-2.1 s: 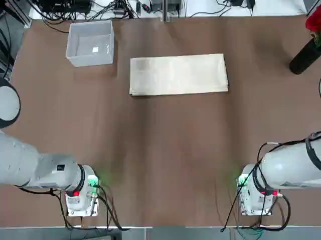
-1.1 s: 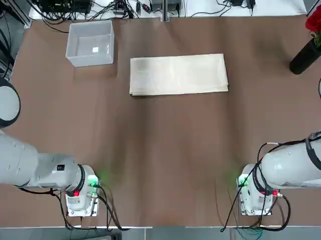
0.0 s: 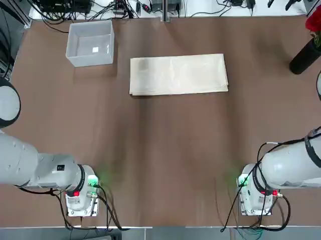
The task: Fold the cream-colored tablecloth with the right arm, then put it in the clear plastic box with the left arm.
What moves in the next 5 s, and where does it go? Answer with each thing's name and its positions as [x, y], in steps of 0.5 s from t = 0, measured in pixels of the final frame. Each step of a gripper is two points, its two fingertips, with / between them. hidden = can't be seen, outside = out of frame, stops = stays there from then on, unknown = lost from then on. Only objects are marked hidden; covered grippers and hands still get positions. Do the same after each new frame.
right gripper: [268, 7]/[286, 10] [263, 14]/[278, 19] [253, 24]/[268, 28] [248, 34]/[262, 37] [246, 39]/[260, 43] [241, 47]/[254, 51] [232, 53]/[244, 57] [226, 61]/[238, 65] [226, 64]/[237, 68] [220, 69]/[232, 73] [217, 70]/[229, 74]

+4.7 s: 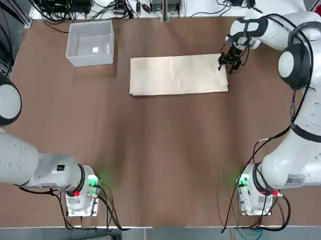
right gripper: [219, 71]/[230, 74] [217, 69]/[228, 74] [216, 69]/[227, 74] [215, 70]/[226, 74] [216, 70]/[226, 73] [217, 71]/[226, 73] [218, 71]/[225, 73] [218, 71]/[225, 72] [220, 71]/[223, 71] [220, 70]/[222, 70] [221, 66]/[223, 66]

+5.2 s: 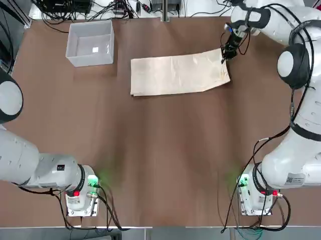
cream-colored tablecloth: [180, 74] [186, 68] [188, 68] [187, 68] [185, 68] [182, 68] [179, 68] [176, 70] [172, 71] [170, 72] [170, 73]
right gripper: [222, 64]/[224, 64] [225, 47]/[227, 47] [224, 42]/[225, 42] [219, 38]/[221, 38] [213, 37]/[215, 37] [208, 35]/[210, 35] [206, 33]/[208, 33] [201, 35]/[203, 35] [194, 40]/[196, 41] [190, 47]/[192, 47] [187, 52]/[189, 52]

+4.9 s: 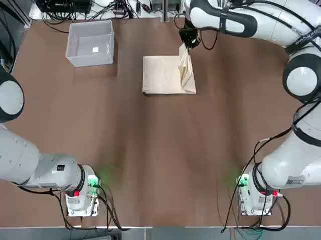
right gripper: [187, 51]/[189, 52] [185, 56]/[187, 56] [180, 56]/[182, 56] [175, 56]/[178, 56] [171, 59]/[173, 59] [169, 59]/[171, 60] [168, 59]/[170, 59] [166, 59]/[170, 60] [163, 56]/[173, 60] [173, 50]/[184, 53] [185, 42]/[197, 45]

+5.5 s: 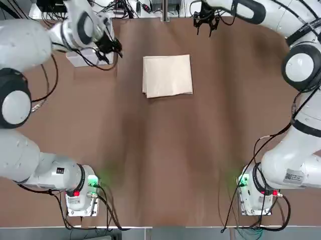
cream-colored tablecloth: [168, 76] [168, 76] [168, 76] [168, 76] [168, 76] [168, 76] [168, 75] [167, 75] [160, 76] [144, 79] [141, 79]
left gripper: [109, 64]/[122, 58] [123, 69]/[135, 63] [134, 73]/[146, 67] [138, 74]/[149, 68] [141, 74]/[152, 68] [144, 73]/[155, 68] [146, 71]/[154, 68] [147, 70]/[151, 68] [142, 67]/[144, 66] [130, 62]/[132, 62] [128, 62]/[130, 61]
right gripper: [198, 34]/[210, 37] [209, 29]/[222, 31] [221, 24]/[233, 25] [232, 19]/[244, 20] [241, 15]/[254, 17] [251, 11]/[264, 12] [258, 10]/[272, 10] [265, 6]/[281, 6] [269, 4]/[287, 4] outside outside

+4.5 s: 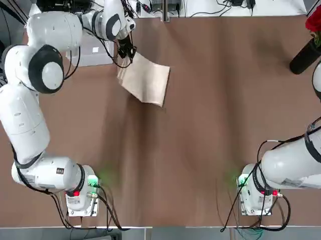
cream-colored tablecloth: [144, 79] [141, 79] [134, 79] [138, 83] [142, 86] [142, 85] stops
left gripper: [130, 62]/[132, 62] [128, 62]/[130, 61] [126, 59]/[128, 59] [136, 67]/[138, 67] [142, 71]/[144, 71] [145, 71]/[150, 72] [144, 69]/[154, 70] [137, 67]/[147, 67] [129, 65]/[140, 64] [125, 67]/[136, 64] [126, 76]/[136, 70]

